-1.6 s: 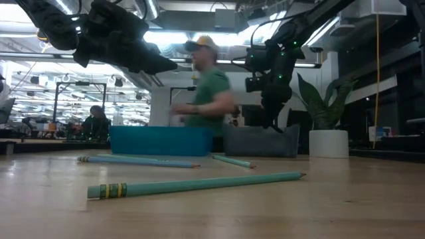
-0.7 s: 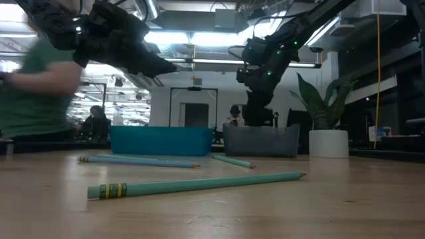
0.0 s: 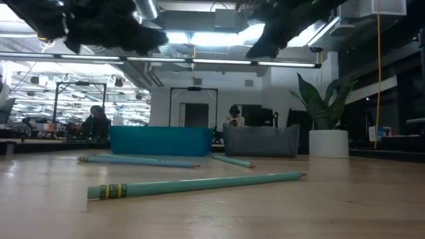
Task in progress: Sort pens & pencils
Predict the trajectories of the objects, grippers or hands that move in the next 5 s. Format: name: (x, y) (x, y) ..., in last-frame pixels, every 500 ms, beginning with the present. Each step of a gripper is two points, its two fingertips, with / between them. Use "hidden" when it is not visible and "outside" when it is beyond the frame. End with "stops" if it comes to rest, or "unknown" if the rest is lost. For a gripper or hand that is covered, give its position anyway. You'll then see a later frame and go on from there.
robot's left gripper: (168, 38)/(165, 34) (144, 18)/(138, 12) (118, 22)/(104, 14) outside outside (117, 22)/(105, 13) (147, 64)/(140, 62) (139, 116)/(130, 118) (128, 139)/(118, 142) (127, 144)/(116, 147) (122, 161)/(110, 165)
robot's right gripper: (248, 56)/(248, 58) (279, 37)/(278, 39) (295, 25)/(292, 28) (306, 7)/(302, 11) (307, 9)/(302, 12) (307, 10)/(302, 13) (309, 20)/(304, 23) (311, 28)/(306, 31) stops

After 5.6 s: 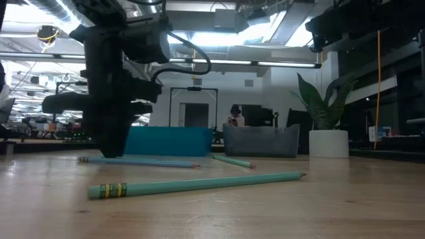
green pencil: (133, 158) (135, 158) (136, 158) (137, 153) (139, 129) (145, 114) (151, 98) (157, 81) (164, 80) (163, 92) (160, 99)
robot's left gripper: (115, 165)/(109, 167) (112, 166)/(110, 166) (115, 160)/(114, 160) (113, 157)/(112, 157) (131, 125)/(130, 126) (133, 116)/(132, 116) (135, 109)/(134, 109) (155, 81)/(154, 81) (160, 89)/(160, 89) (156, 95)/(156, 95) (153, 99)/(153, 99)
robot's right gripper: (311, 28)/(306, 31) (311, 28)/(306, 31) (311, 29)/(307, 32) (310, 36)/(305, 39) (309, 38)/(304, 41) (310, 40)/(305, 43) (310, 41)/(305, 43) (311, 45)/(307, 48) stops

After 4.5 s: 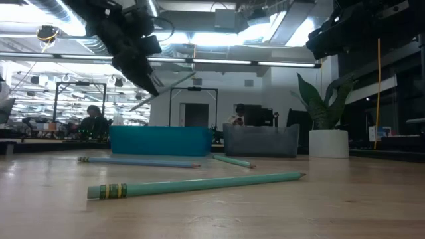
green pencil: (163, 92) (160, 99) (157, 106) (157, 112) (156, 119) (155, 130) hidden hidden hidden hidden hidden
robot's left gripper: (156, 95)/(156, 95) (153, 99)/(153, 99) (153, 108)/(153, 108) (150, 118)/(150, 118) (146, 122)/(146, 122) (150, 133)/(150, 133) (148, 139)/(148, 139) (149, 137)/(149, 138) (168, 90)/(167, 88) (175, 70)/(171, 68) (164, 59)/(158, 56)

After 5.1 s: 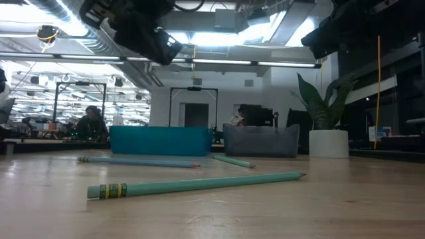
light blue pencil: (139, 162) (139, 162) (139, 162) (139, 162) (139, 162) (138, 162) (138, 162) (132, 156) (134, 142) (142, 125) (151, 115)
robot's left gripper: (165, 64)/(159, 61) (158, 104)/(152, 102) (151, 110)/(145, 110) (138, 156)/(132, 157) (128, 165)/(123, 167) (123, 169)/(121, 170) (122, 169)/(121, 169) (119, 158)/(118, 159) (125, 142)/(124, 142) (135, 123)/(134, 123) (144, 115)/(144, 115)

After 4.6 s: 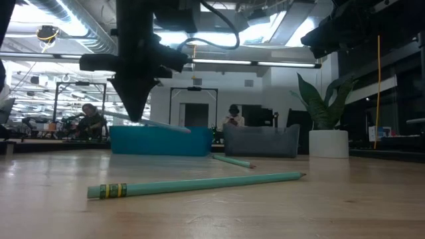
light blue pencil: (144, 121) (152, 113) (160, 105) (167, 98) (169, 95) (169, 97) (165, 106) (161, 113) (160, 127) hidden hidden
robot's left gripper: (136, 120)/(136, 120) (148, 114)/(147, 114) (166, 92)/(166, 92) (165, 98)/(165, 98) (168, 97)/(168, 97) (166, 96)/(166, 96) (162, 110)/(162, 110) (155, 121)/(155, 121) (154, 127)/(154, 127) (156, 136)/(156, 136) (155, 136)/(154, 136)
robot's right gripper: (306, 42)/(302, 45) (308, 48)/(304, 50) (309, 49)/(305, 52) (312, 50)/(307, 53) (311, 50)/(307, 52) (311, 50)/(307, 52) (308, 48)/(304, 50) (307, 46)/(303, 49) (303, 42)/(299, 44) (304, 46)/(300, 48) (305, 47)/(301, 49)

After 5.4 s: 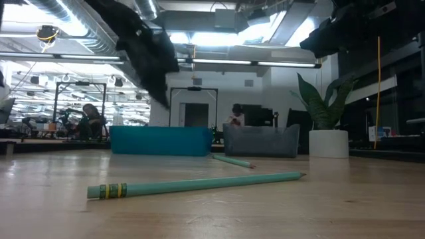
green pencil: (234, 161) (234, 161) (234, 161) (234, 161) (234, 161) (234, 161) (234, 161) (234, 161) (234, 161) (240, 161) (249, 161)
robot's left gripper: (168, 109)/(168, 108) (171, 75)/(170, 74) (162, 62)/(161, 61) (150, 77)/(149, 76) (143, 78)/(141, 77) (142, 77)/(139, 76) (139, 80)/(138, 80) (139, 82)/(137, 81) stops
robot's right gripper: (305, 47)/(301, 50) (304, 46)/(300, 48) (275, 54)/(272, 56) (244, 60)/(243, 62) (242, 77)/(243, 80) (233, 90)/(236, 94) (226, 117)/(233, 121) (229, 133)/(237, 137) (231, 152)/(239, 155) (238, 166)/(246, 168) (262, 174)/(268, 173)

